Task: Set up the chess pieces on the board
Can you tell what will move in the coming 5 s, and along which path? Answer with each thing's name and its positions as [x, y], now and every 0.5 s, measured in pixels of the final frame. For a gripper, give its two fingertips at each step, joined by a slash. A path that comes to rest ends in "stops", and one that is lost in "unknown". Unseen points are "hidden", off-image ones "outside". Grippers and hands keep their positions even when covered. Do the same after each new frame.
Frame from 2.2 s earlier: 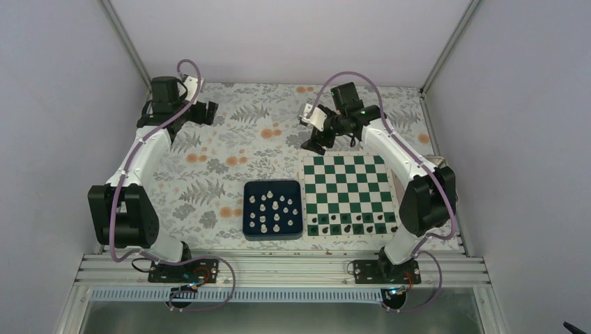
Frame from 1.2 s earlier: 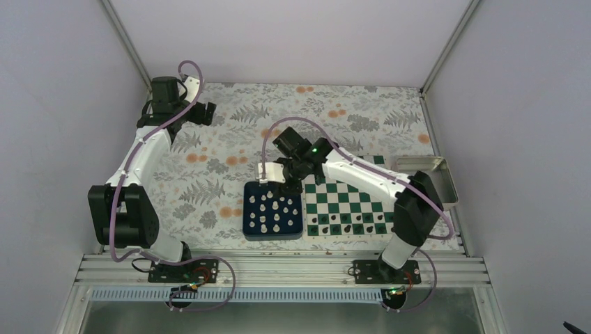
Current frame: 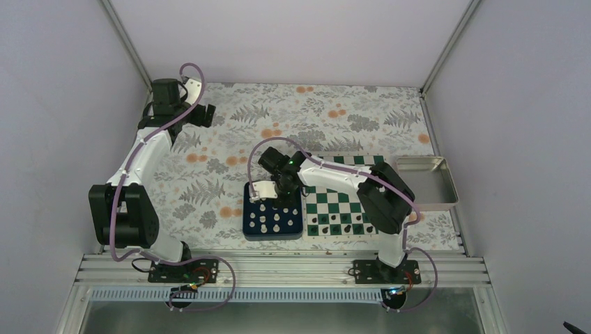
white chess piece: [275, 206] [275, 206] [275, 206] hidden hidden hidden [349, 160] [349, 160] hidden hidden hidden
robot's right gripper: [275, 207]/[274, 200] [275, 207]/[274, 200] [274, 203]/[274, 201] [311, 140]/[312, 137] [344, 150]/[345, 148] [349, 156]/[350, 154] [347, 161]/[351, 154] [330, 145]/[335, 131] [281, 184]/[279, 171] [272, 194]/[270, 185] [271, 198]/[270, 190]

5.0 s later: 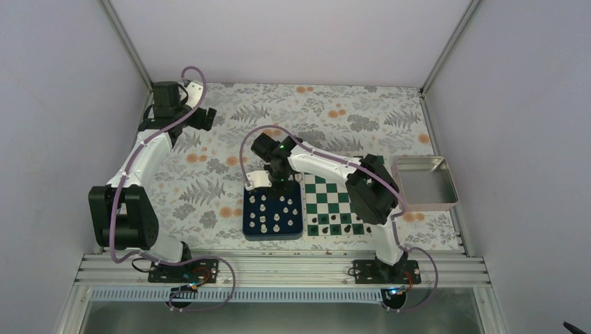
white chess piece: [270, 195] hidden hidden hidden hidden hidden hidden [329, 160] hidden hidden hidden
robot's right gripper: [271, 198]/[269, 190] [271, 197]/[269, 189] [270, 195]/[270, 193] [286, 144]/[287, 142] [321, 142]/[322, 141] [329, 158]/[329, 156] [328, 160]/[330, 155] [294, 144]/[295, 133] [266, 184]/[265, 174] [264, 199]/[262, 191] [263, 199]/[261, 192]

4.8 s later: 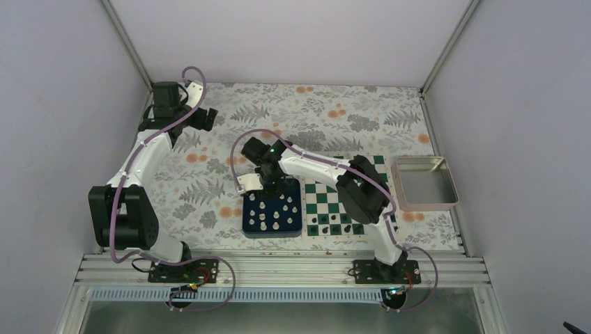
robot's right gripper: [263, 200]/[261, 192] [264, 199]/[263, 193] [264, 197]/[264, 195] [288, 141]/[288, 139] [310, 157]/[310, 156] [309, 166]/[310, 165] [308, 169]/[308, 168] [307, 169]/[308, 162] [261, 182]/[259, 173] [253, 198]/[251, 189] [254, 201]/[253, 195]

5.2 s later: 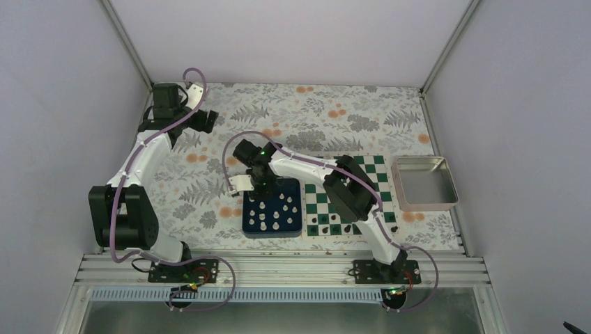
white chess piece: [252, 197] hidden hidden hidden [319, 159] stops
robot's right gripper: [253, 198]/[253, 197] [258, 179]/[258, 178] [314, 130]/[315, 129] [319, 155]/[320, 154] [321, 157]/[321, 156] [320, 159]/[320, 157] [319, 153]/[321, 145] [266, 182]/[264, 171] [255, 214]/[252, 204] [254, 217]/[251, 210] [252, 217]/[250, 210]

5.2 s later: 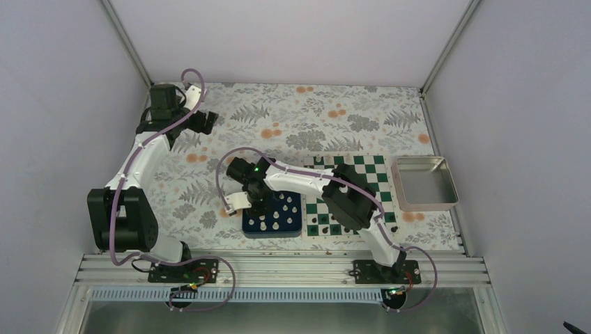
robot's right gripper: [253, 216]/[251, 211] [255, 207]/[255, 206] [289, 135]/[290, 134] [316, 159]/[316, 158] [319, 166]/[319, 165] [319, 168]/[319, 167] [319, 170]/[320, 166] [303, 135]/[306, 124] [259, 187]/[257, 174] [264, 205]/[262, 192] [263, 208]/[261, 196]

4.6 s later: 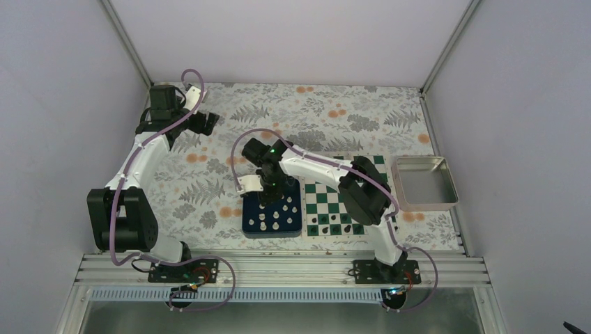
white chess piece: [262, 206] [262, 206] hidden hidden hidden hidden hidden hidden hidden hidden [379, 159]
robot's right gripper: [264, 205]/[262, 193] [262, 209]/[260, 197] [263, 210]/[263, 207] [267, 181]/[267, 178] [345, 136]/[346, 134] [377, 148]/[379, 147] [379, 158]/[381, 156] [379, 160]/[382, 157] [379, 148]/[386, 141] [309, 144]/[311, 132] [282, 202]/[280, 190]

